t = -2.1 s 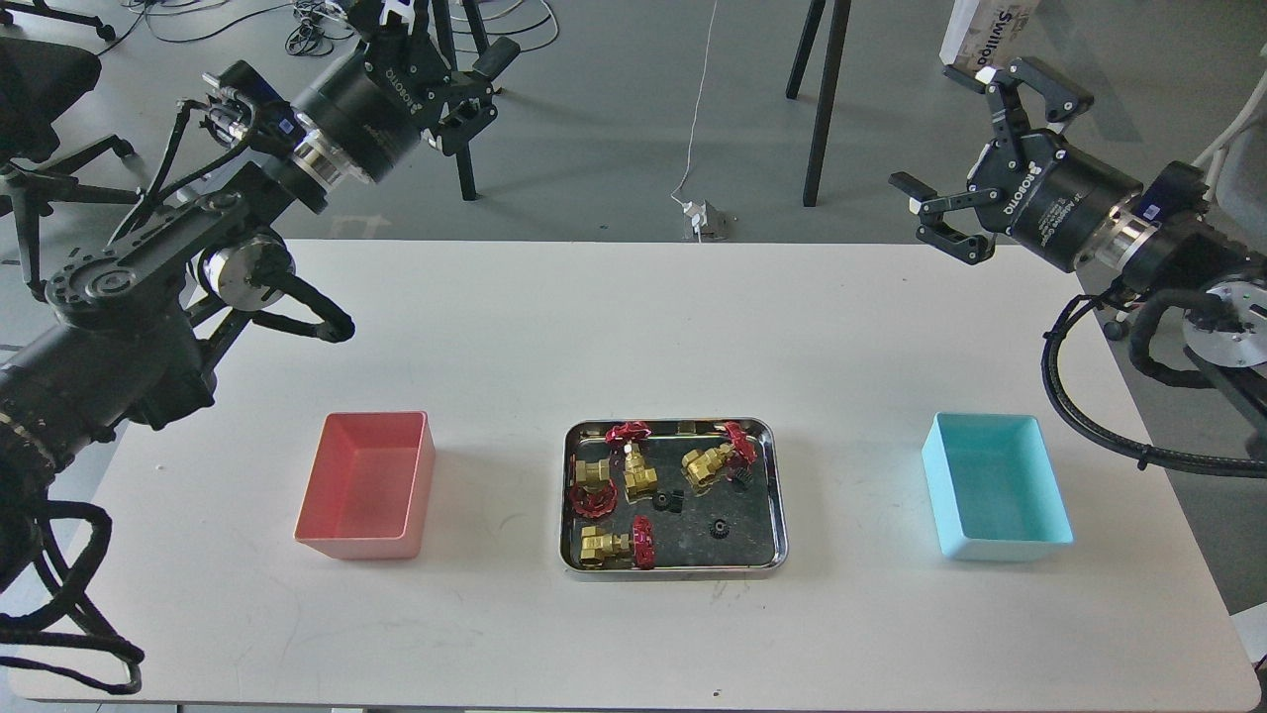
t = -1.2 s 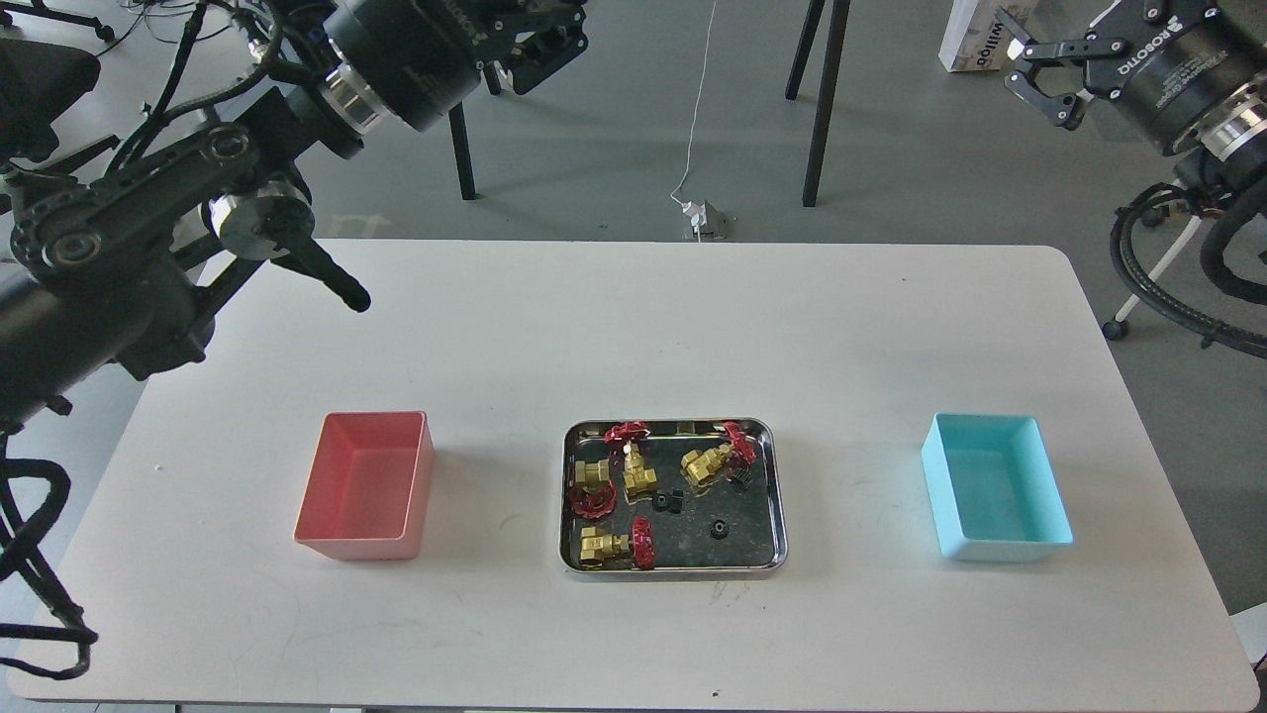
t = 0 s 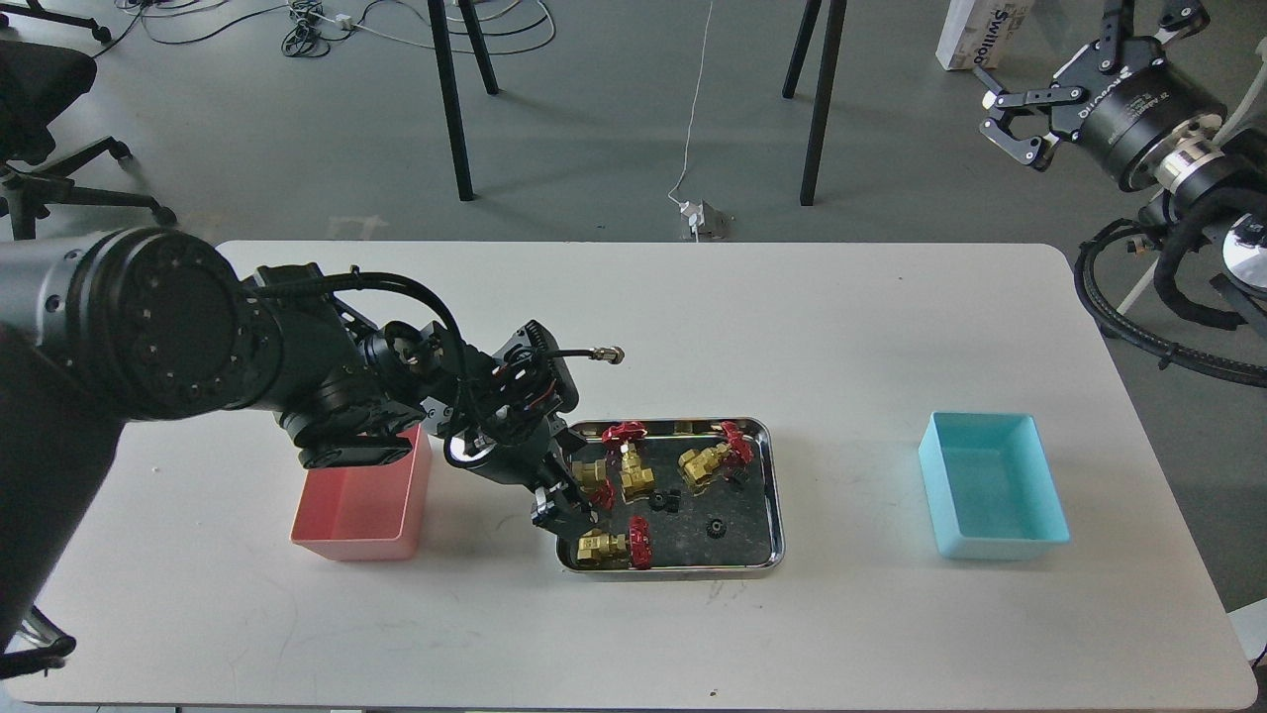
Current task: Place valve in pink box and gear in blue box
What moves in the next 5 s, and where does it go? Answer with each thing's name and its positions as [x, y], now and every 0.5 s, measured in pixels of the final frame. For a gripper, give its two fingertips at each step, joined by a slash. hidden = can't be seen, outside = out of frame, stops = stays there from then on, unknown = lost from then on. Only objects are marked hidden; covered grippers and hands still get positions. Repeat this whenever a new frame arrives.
brass valve with red handwheel: [592, 487] [593, 486] [595, 484] [586, 477] [489, 463] [393, 448] [344, 457] [357, 475] [373, 487] stops
robot's left gripper: [593, 512]/[568, 447] [586, 496]/[567, 451] [586, 482]/[581, 471] [592, 463]/[590, 458] [533, 366]/[530, 360] [364, 436]/[360, 431] [335, 455]/[331, 451] [358, 482]/[336, 457] [391, 374]/[353, 349] [556, 66]/[563, 139] [556, 71]/[598, 152]
robot's right gripper: outside/[978, 64] [1062, 1]/[975, 91] [1062, 10]/[976, 99] [1062, 16]/[976, 103] outside outside outside outside/[986, 0] outside/[903, 56] [729, 380]/[793, 351] [714, 521]/[739, 473]

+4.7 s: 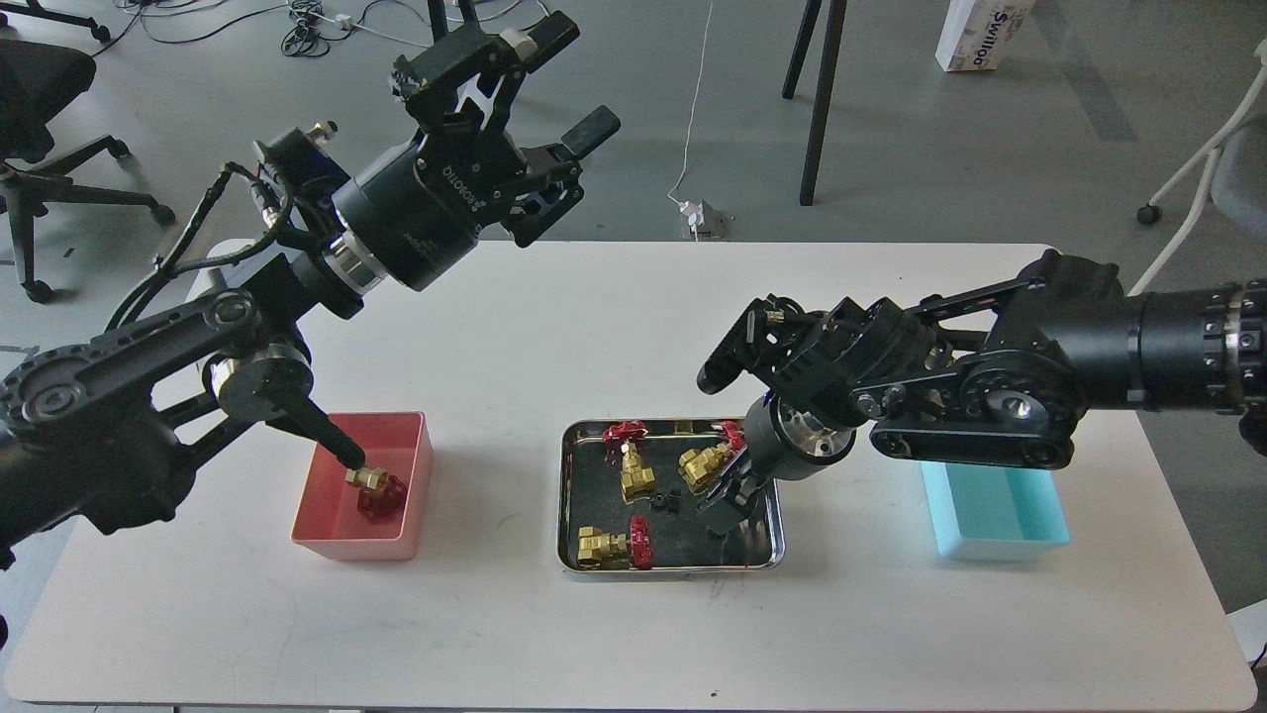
small black gear: [717, 527] hidden hidden hidden hidden hidden hidden hidden [871, 453] [996, 466] [957, 491]
robot's left gripper: [573, 52]/[607, 135] [560, 76]/[601, 157] [566, 99]/[608, 178] [565, 109]/[607, 188] [568, 113]/[611, 192] [570, 122]/[612, 200] [568, 129]/[609, 205] [571, 131]/[612, 207] [597, 134]/[639, 211] [615, 138]/[657, 216] [587, 133]/[625, 207]
robot's right gripper: [708, 494]/[745, 446] [713, 530]/[735, 485] [711, 537]/[731, 497] [719, 529]/[739, 495] [701, 524]/[719, 492] [710, 533]/[727, 504] [716, 532]/[723, 520] [699, 516]/[701, 512] [897, 394]/[901, 391] [998, 473]/[1028, 460] [958, 354]/[1035, 348]

